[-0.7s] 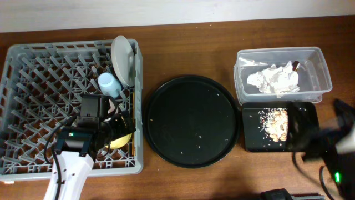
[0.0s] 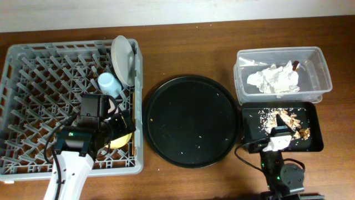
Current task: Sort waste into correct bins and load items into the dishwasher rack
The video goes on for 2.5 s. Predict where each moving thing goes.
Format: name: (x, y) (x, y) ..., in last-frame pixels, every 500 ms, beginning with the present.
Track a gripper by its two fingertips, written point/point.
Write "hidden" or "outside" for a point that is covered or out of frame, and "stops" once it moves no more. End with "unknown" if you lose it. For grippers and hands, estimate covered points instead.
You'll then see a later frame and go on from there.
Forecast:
robot's left gripper: (103, 133)/(130, 121) (103, 133)/(130, 121) (94, 151)/(121, 140) (89, 128)/(116, 124) (91, 128)/(122, 129) (91, 128)/(122, 129)

